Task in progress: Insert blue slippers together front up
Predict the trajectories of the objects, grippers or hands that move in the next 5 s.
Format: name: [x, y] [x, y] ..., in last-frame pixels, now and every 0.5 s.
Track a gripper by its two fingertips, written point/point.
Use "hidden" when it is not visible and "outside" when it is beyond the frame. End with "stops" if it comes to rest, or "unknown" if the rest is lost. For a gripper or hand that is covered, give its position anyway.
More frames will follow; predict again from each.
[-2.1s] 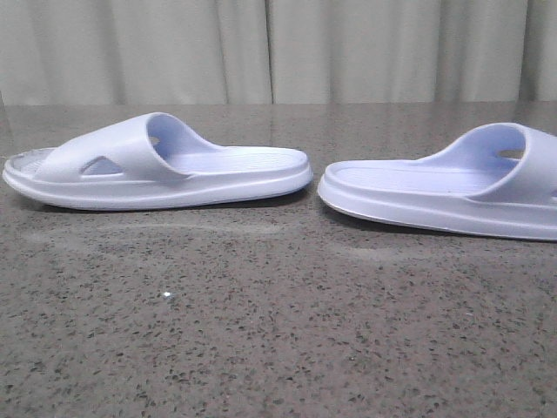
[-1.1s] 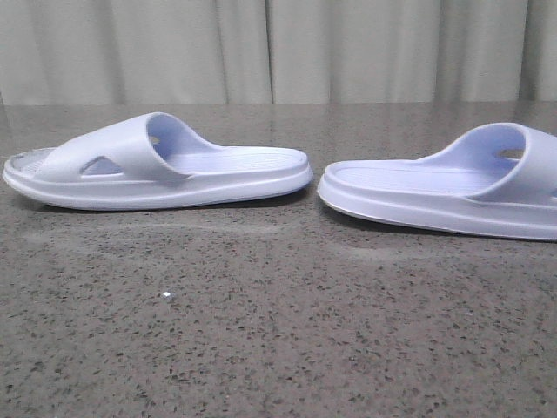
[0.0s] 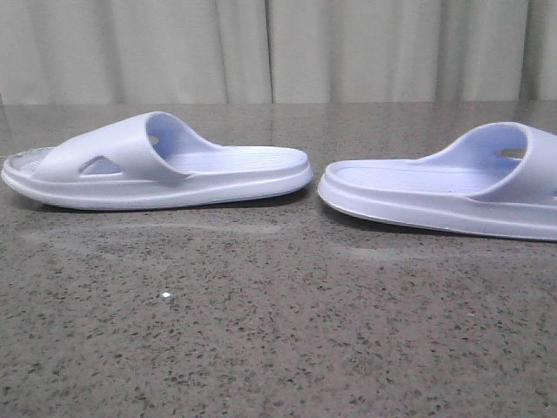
light blue slipper: [158, 170] [158, 170] [158, 170] [158, 170] [158, 170] [158, 170] [158, 170] [158, 170] [164, 169] [170, 168] [178, 156]
left gripper: outside outside outside outside outside outside [22, 137]/[0, 185] [36, 150]/[0, 188] [63, 144]/[29, 187] [71, 152]/[50, 185] [69, 141]/[57, 164]

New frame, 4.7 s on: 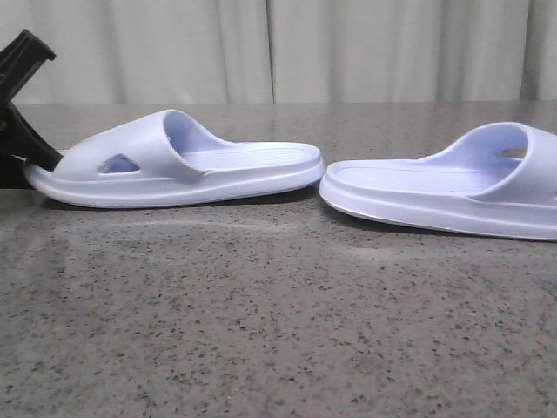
light blue slipper: [173, 166] [181, 149] [171, 40] [171, 45] [169, 48] [169, 50] [168, 51] [167, 52] [167, 52] [167, 52] [171, 42]
light blue slipper: [477, 190] [480, 189] [481, 190] [481, 190] [481, 190] [481, 190] [481, 190] [469, 190] [461, 177] [479, 64] hidden
left gripper: [63, 163]/[52, 185] [73, 127]/[60, 150] [19, 9]/[9, 40] [21, 13]/[9, 42] [21, 15]/[9, 44] [21, 16]/[9, 44] [21, 17]/[9, 45] [21, 17]/[9, 45] [21, 17]/[9, 45] [21, 17]/[9, 45] [21, 11]/[12, 42]

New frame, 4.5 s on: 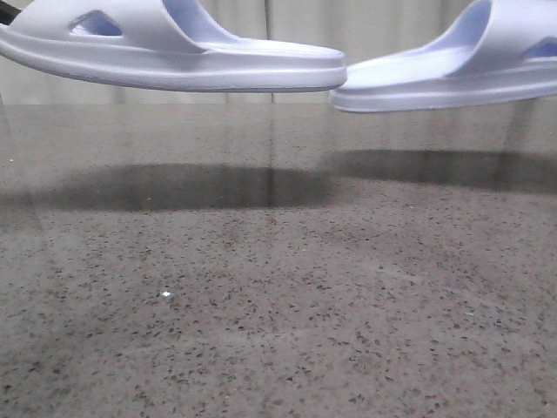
light blue slipper: [167, 52] [171, 42] [176, 33] [184, 32] [190, 62] [196, 59] [214, 30] [208, 44] [213, 44] [223, 39] [241, 28]
light blue slipper: [479, 64] hidden hidden [389, 3] [376, 26] [368, 24] [364, 4] [336, 36] [341, 35] [355, 22] [367, 11]
left gripper: [21, 17]/[9, 45] [21, 11]/[12, 42] [22, 6]/[16, 38] [30, 3]/[24, 35] [52, 5]/[40, 34] outside outside outside outside outside outside
right gripper: outside outside outside outside [507, 6]/[525, 36] [505, 4]/[522, 24] [501, 1]/[518, 4] [450, 36]/[465, 59] [448, 31]/[460, 61] [460, 14]/[469, 44] [470, 0]/[477, 31]

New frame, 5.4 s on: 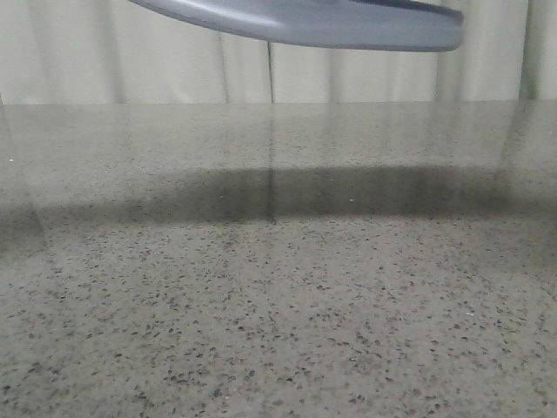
light blue slipper: [283, 2] [268, 23] [254, 76] [254, 139] [253, 154] [252, 161] [251, 169] [250, 177] stops
light blue slipper: hidden [409, 0] [401, 47] [386, 103] [377, 116] [372, 121] [368, 126] [364, 131] stops
left gripper: outside [126, 0]/[109, 0] [132, 28]/[116, 49] [147, 96]/[129, 120] [148, 117]/[130, 141] outside outside outside outside outside outside

